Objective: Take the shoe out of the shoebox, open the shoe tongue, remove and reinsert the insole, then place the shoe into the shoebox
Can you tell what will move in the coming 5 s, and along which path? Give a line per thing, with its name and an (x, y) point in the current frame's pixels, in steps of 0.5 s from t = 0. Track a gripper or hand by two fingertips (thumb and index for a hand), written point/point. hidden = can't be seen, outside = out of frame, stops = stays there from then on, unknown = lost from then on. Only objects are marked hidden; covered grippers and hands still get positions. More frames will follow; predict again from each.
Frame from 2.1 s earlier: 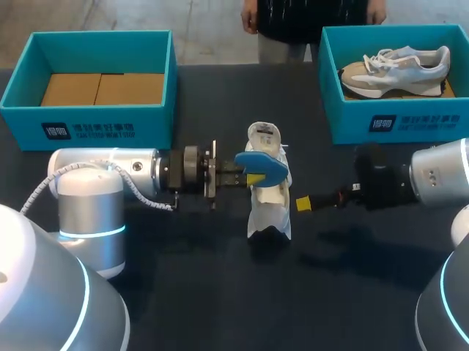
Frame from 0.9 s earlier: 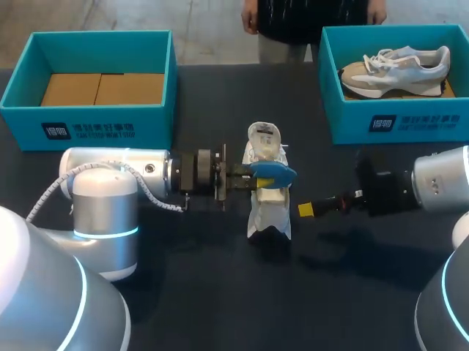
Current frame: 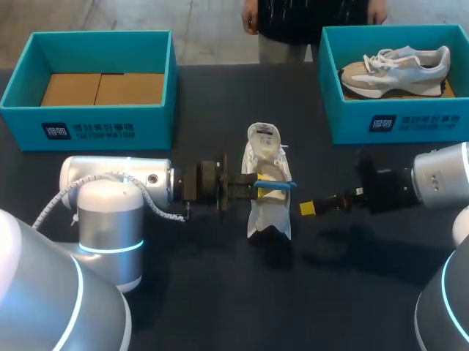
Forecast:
robot's right gripper: (302, 210)/(320, 205) (302, 211)/(320, 206) (300, 211)/(318, 207) (298, 213)/(317, 209) (299, 212)/(317, 206) (295, 212)/(313, 205) (293, 212)/(311, 206) (296, 214)/(314, 208) (297, 216)/(315, 210) stops

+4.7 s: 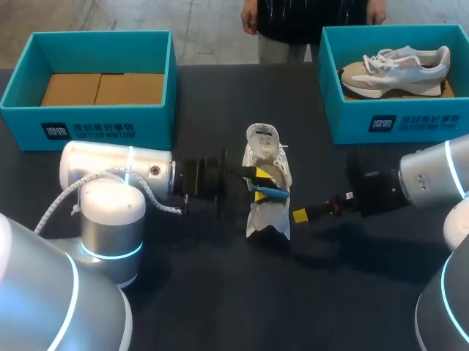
robot's left gripper: (270, 181)/(270, 192) (271, 182)/(270, 197) (268, 192)/(268, 194) (269, 190)/(268, 192) (271, 179)/(270, 198) (267, 194)/(267, 196) (268, 192)/(268, 193) (269, 186)/(268, 196) (270, 183)/(268, 202) (268, 194)/(268, 196) (268, 191)/(267, 196)

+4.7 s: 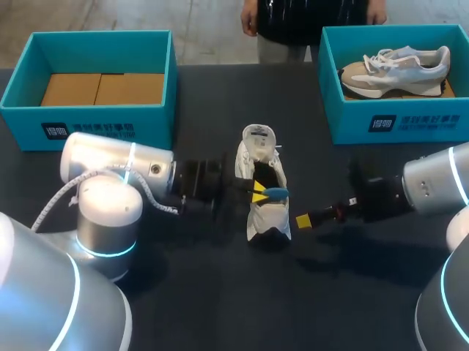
robot's left gripper: (268, 195)/(267, 196) (270, 183)/(267, 200) (269, 186)/(267, 197) (267, 196)/(267, 197) (269, 191)/(268, 198) (271, 180)/(266, 204) (269, 181)/(265, 198) (265, 190)/(265, 190) (263, 185)/(263, 185) stops
robot's right gripper: (299, 223)/(317, 217) (299, 223)/(317, 217) (296, 223)/(315, 217) (295, 223)/(314, 217) (296, 222)/(314, 216) (295, 221)/(314, 215) (296, 219)/(315, 212) (300, 211)/(319, 204) (310, 203)/(330, 195) (313, 200)/(333, 192) (314, 200)/(333, 192)

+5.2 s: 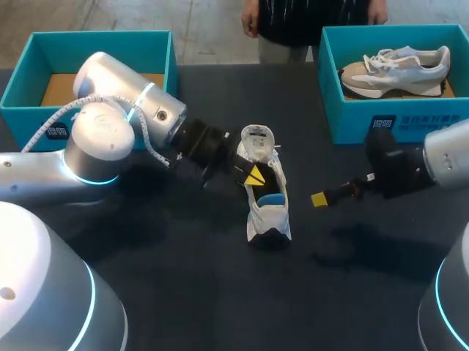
hand on the left: (254, 33)/(250, 35) (254, 31)/(249, 33) (258, 30)/(253, 32) (263, 29)/(258, 31) (267, 28)/(262, 30) (270, 29)/(265, 31) (273, 29)/(267, 31) (272, 29)/(267, 31) (264, 23)/(259, 25) outside outside
hand on the right: (371, 25)/(377, 27) (370, 19)/(374, 23) (374, 19)/(378, 24) (379, 21)/(384, 25) (384, 22)/(390, 26) (387, 22)/(393, 26) (391, 23)/(396, 26) (389, 23)/(396, 26) (377, 24)/(385, 28) (339, 25)/(348, 30) (359, 21)/(367, 26)
robot's left gripper: (262, 183)/(262, 184) (261, 187)/(261, 188) (255, 180)/(255, 180) (247, 171)/(247, 171) (248, 158)/(248, 158) (256, 160)/(256, 160) (259, 161)/(258, 161) (259, 161)/(258, 161) (260, 170)/(259, 170) (263, 168)/(262, 168) (263, 177)/(263, 178)
robot's right gripper: (315, 202)/(334, 194) (311, 205)/(331, 198) (319, 203)/(339, 197) (331, 197)/(350, 189) (346, 187)/(363, 179) (359, 185)/(376, 177) (359, 188)/(377, 180) (359, 188)/(377, 180) (389, 183)/(407, 170) (411, 167)/(429, 152) (411, 167)/(430, 153)

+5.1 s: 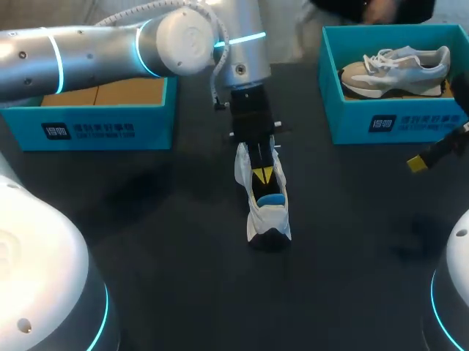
robot's left gripper: (265, 181)/(265, 181) (268, 195)/(268, 195) (268, 209)/(268, 209) (269, 201)/(268, 201) (267, 210)/(267, 210) (270, 217)/(270, 217) (272, 212)/(271, 212) (271, 221)/(271, 221) (273, 227)/(272, 227) (269, 215)/(268, 215) (264, 214)/(264, 214)

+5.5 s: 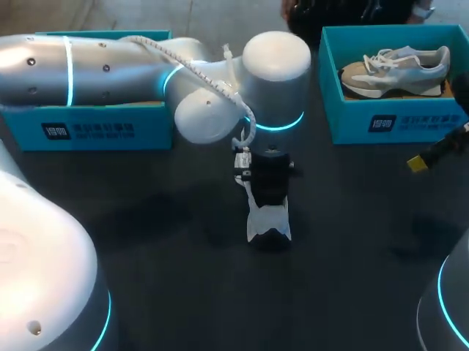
hand on the left: (289, 18)/(285, 20) (254, 27)/(250, 29) (226, 34)/(222, 37) (226, 37)/(221, 39) outside outside outside outside outside outside outside
hand on the right: (407, 26)/(414, 29) (372, 22)/(377, 26) (344, 20)/(348, 24) (346, 22)/(351, 26) (351, 23)/(356, 27) (357, 24)/(363, 29) (362, 26)/(368, 30) (363, 26)/(369, 31) stops
robot's left gripper: (266, 201)/(265, 201) (266, 180)/(259, 180) (280, 180)/(246, 181) (285, 170)/(246, 172) (286, 153)/(250, 155) (271, 135)/(244, 137) (261, 124)/(245, 126) (268, 131)/(253, 132) (269, 140)/(256, 141) (267, 150)/(253, 151) (267, 139)/(252, 140)

